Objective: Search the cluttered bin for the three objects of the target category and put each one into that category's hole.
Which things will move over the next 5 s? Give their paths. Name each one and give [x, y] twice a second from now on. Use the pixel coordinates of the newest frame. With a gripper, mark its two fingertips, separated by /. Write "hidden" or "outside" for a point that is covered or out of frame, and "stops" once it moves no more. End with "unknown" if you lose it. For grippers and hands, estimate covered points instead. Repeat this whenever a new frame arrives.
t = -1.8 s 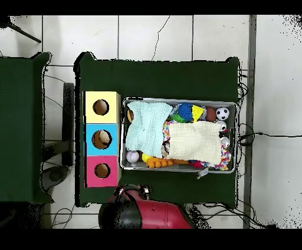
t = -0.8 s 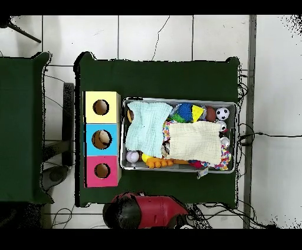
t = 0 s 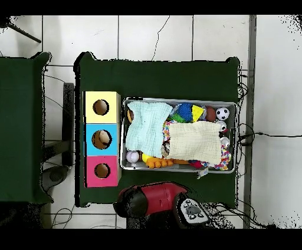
gripper: [134, 193]/[142, 190] [134, 195]/[142, 191] [134, 191]/[142, 187] [143, 179]/[151, 175] [144, 176]/[152, 173] [146, 174]/[154, 170] [148, 168]/[157, 165] [149, 168]/[157, 165] [156, 157]/[164, 154] [162, 143]/[171, 139] [164, 141]/[172, 136]

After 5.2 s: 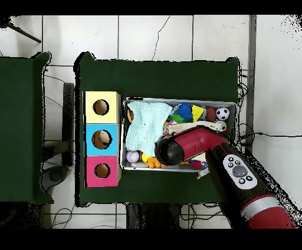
gripper: [164, 141]/[171, 136] [166, 140]/[173, 135] [178, 139]/[186, 136] [174, 139]/[182, 135] [161, 137]/[169, 133] [162, 124]/[170, 120] [168, 111]/[176, 106] [168, 112]/[175, 107] [166, 111]/[174, 106] [167, 118]/[174, 112] [173, 123]/[181, 118]

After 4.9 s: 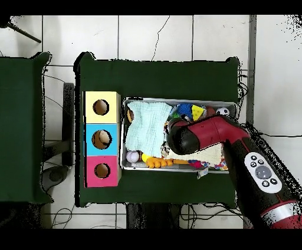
colorful polka-dot cloth: [170, 131] hidden hidden [173, 135] [178, 138] [184, 143] hidden hidden hidden hidden hidden
cream towel: [195, 142] [195, 142] [195, 142] [196, 142] [199, 143] [202, 144] [196, 143] stops
gripper: [173, 122]/[180, 117] [171, 125]/[178, 120] [164, 132]/[170, 127] [168, 130]/[168, 130] [176, 133]/[176, 133] [184, 143]/[184, 143] [165, 148]/[165, 148] [148, 157]/[148, 157] [121, 162]/[121, 162] [100, 161]/[100, 161] [97, 144]/[97, 144]

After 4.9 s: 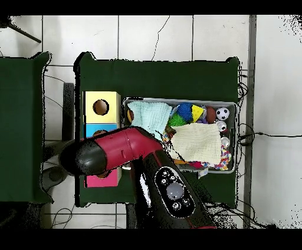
gripper: [97, 144]/[97, 144] [100, 131]/[100, 131] [97, 122]/[97, 122] [92, 119]/[92, 119] [96, 116]/[96, 116] [98, 110]/[98, 110] [102, 100]/[102, 100] [109, 102]/[109, 102] [109, 101]/[109, 101] [102, 103]/[102, 103] [101, 107]/[101, 107]

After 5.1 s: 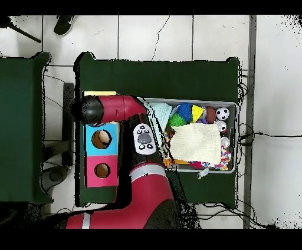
gripper: [101, 107]/[103, 106] [101, 106]/[108, 105] [103, 110]/[110, 110] [105, 111]/[114, 110] [111, 114]/[121, 113] [129, 129]/[139, 126] [168, 142]/[177, 139] [182, 157]/[190, 153] [156, 152]/[164, 148] [149, 153]/[157, 149] [161, 157]/[169, 153]

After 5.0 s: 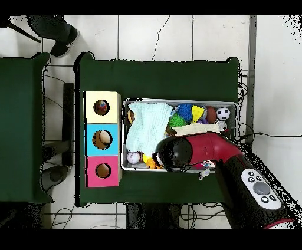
gripper: [161, 157]/[169, 153] [148, 160]/[156, 155] [150, 157]/[157, 152] [158, 151]/[165, 146] [157, 148]/[163, 142] [156, 147]/[163, 141] [164, 147]/[171, 142] [170, 149]/[178, 144] [163, 150]/[170, 145] [156, 150]/[163, 145] [159, 144]/[166, 138]

